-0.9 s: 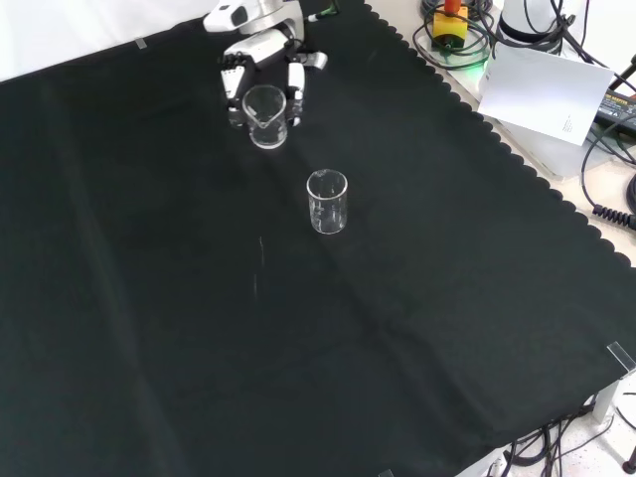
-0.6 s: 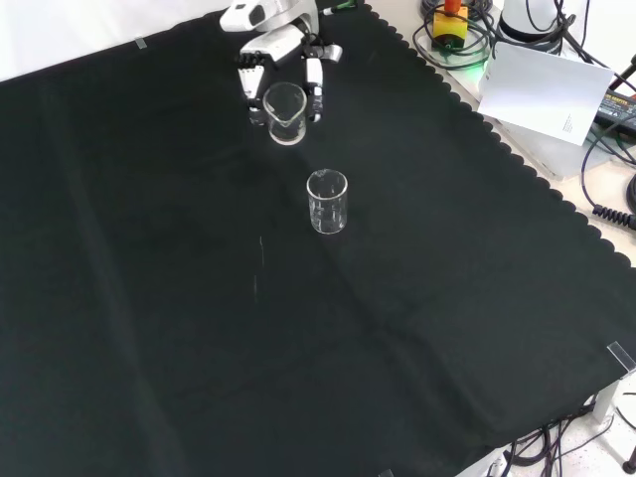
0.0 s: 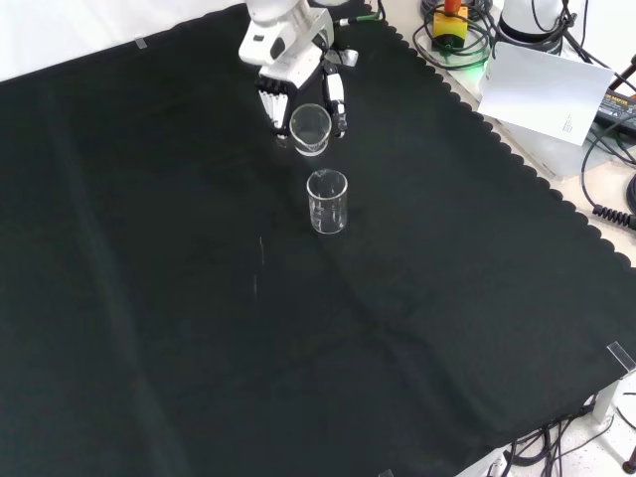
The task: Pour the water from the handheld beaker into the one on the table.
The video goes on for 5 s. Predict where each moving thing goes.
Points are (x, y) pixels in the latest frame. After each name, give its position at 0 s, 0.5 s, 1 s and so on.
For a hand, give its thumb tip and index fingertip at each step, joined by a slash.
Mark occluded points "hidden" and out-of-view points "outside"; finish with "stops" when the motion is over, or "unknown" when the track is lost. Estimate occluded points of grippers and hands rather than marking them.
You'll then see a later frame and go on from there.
clear glass beaker with spout: (310, 129) (309, 147) (317, 147) (319, 145) (321, 143) (324, 143) (326, 144) (324, 143) stops
white five-fingered robot hand: (340, 132)/(281, 137) (338, 147)/(282, 159) (347, 144)/(291, 162) (350, 143)/(293, 162) (351, 141)/(295, 163) (353, 140)/(298, 164) (355, 140)/(301, 166) (354, 141)/(299, 167) (352, 143)/(297, 169) stops

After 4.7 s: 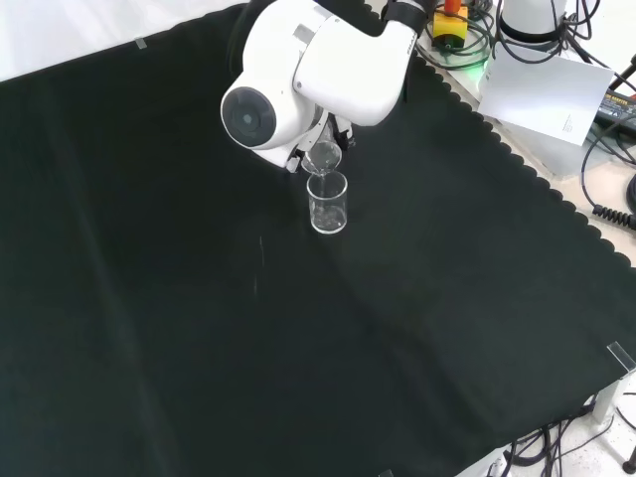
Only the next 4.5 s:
clear glass beaker with spout: (320, 145) (320, 145) (321, 145) (321, 145) (322, 145) (323, 145) (324, 144) (322, 140) (319, 134) (315, 128)
white five-fingered robot hand: (350, 145)/(295, 171) (349, 145)/(296, 172) (349, 145)/(296, 173) (350, 145)/(297, 173) (351, 144)/(298, 173) (352, 144)/(299, 172) (353, 144)/(299, 172) (351, 142)/(296, 164) (347, 137)/(291, 152) (343, 133)/(285, 139)

